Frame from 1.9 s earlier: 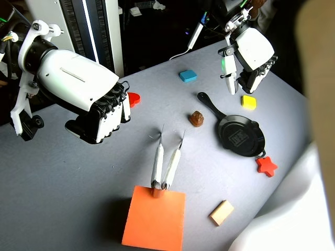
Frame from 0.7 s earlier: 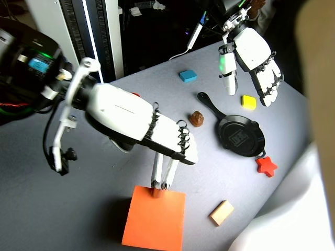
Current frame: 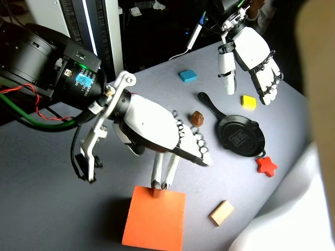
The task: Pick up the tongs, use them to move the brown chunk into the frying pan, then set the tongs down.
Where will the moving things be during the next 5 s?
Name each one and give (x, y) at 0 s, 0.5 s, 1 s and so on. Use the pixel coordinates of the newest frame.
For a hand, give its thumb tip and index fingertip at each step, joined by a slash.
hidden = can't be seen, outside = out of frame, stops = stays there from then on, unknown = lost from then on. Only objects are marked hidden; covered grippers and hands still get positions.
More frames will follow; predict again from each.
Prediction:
white-handled metal tongs: (166, 162) (166, 162) (166, 162) (166, 162) (166, 162) (163, 160) (160, 154) (156, 148) (160, 140) (172, 131) (181, 122)
left robot hand: (139, 152)/(202, 153) (135, 157)/(196, 165) (141, 163)/(197, 170) (144, 169)/(197, 175) (146, 172)/(196, 177) (149, 170)/(184, 174) (146, 164)/(179, 169) (143, 157)/(174, 164) (147, 148)/(176, 157) (158, 136)/(186, 149) (167, 125)/(193, 140)
right robot hand: (230, 94)/(266, 104) (230, 94)/(266, 104) (229, 93)/(266, 103) (230, 93)/(265, 102) (230, 93)/(265, 101) (229, 93)/(265, 101) (230, 92)/(266, 100) (230, 91)/(267, 99) (235, 86)/(270, 92) (243, 77)/(276, 77) (245, 73)/(278, 70)

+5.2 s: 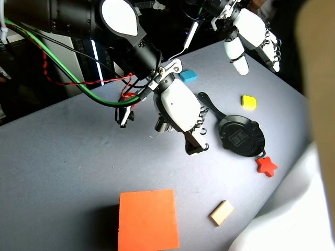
white-handled metal tongs: (183, 119) (185, 120) (186, 122) (186, 123) (181, 123) (176, 120) (189, 120) (211, 124) (217, 127) (215, 129) (187, 130)
left robot hand: (171, 120)/(195, 135) (172, 120)/(197, 135) (173, 122)/(198, 138) (175, 123)/(194, 139) (174, 121)/(182, 137) (171, 116)/(176, 134) (185, 115)/(190, 133) (207, 118)/(213, 138) (211, 121)/(221, 141) (209, 123)/(221, 144) (181, 123)/(193, 144)
right robot hand: (244, 73)/(276, 71) (242, 74)/(274, 72) (242, 74)/(273, 72) (241, 74)/(273, 72) (240, 75)/(273, 72) (240, 75)/(273, 72) (238, 76)/(272, 74) (238, 77)/(272, 74) (238, 77)/(273, 74) (237, 78)/(272, 75) (233, 81)/(268, 81)

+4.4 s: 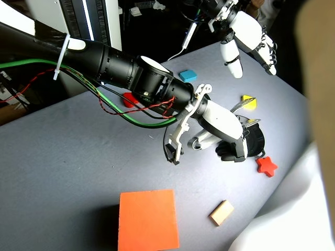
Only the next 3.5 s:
white-handled metal tongs: (221, 129) (193, 130) (164, 130) (162, 141) (164, 145) (164, 145) (156, 143) (151, 141)
left robot hand: (215, 123)/(227, 144) (187, 123)/(199, 144) (159, 123)/(171, 143) (157, 131)/(177, 152) (156, 135)/(187, 155) (147, 130)/(182, 150) (136, 126)/(157, 147) (129, 124)/(140, 145)
right robot hand: (238, 77)/(273, 74) (234, 80)/(268, 80) (230, 84)/(264, 87) (214, 94)/(247, 106) (203, 99)/(236, 117) (202, 99)/(234, 118) stops

